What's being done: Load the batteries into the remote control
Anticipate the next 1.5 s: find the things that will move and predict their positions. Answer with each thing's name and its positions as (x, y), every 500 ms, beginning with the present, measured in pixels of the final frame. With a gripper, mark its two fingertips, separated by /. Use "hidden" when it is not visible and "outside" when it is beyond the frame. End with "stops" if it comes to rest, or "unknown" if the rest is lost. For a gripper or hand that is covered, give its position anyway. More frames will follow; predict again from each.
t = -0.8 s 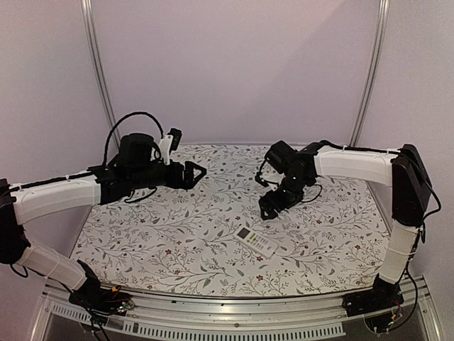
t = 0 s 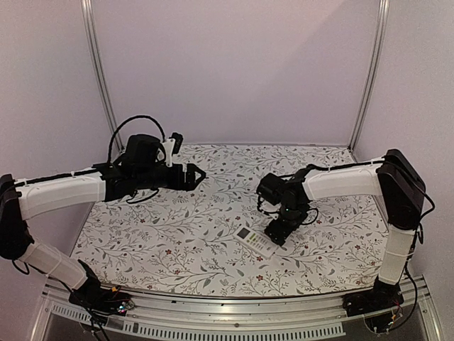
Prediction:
white remote control: (255, 242) (243, 249) stops
robot's left gripper: (182, 174)/(205, 176) (184, 175)/(207, 176) (186, 166)/(210, 167) (163, 165)/(188, 165)
robot's right gripper: (274, 243)/(291, 225) (255, 258)/(272, 241) (252, 231)/(272, 218) (286, 179)/(306, 177)

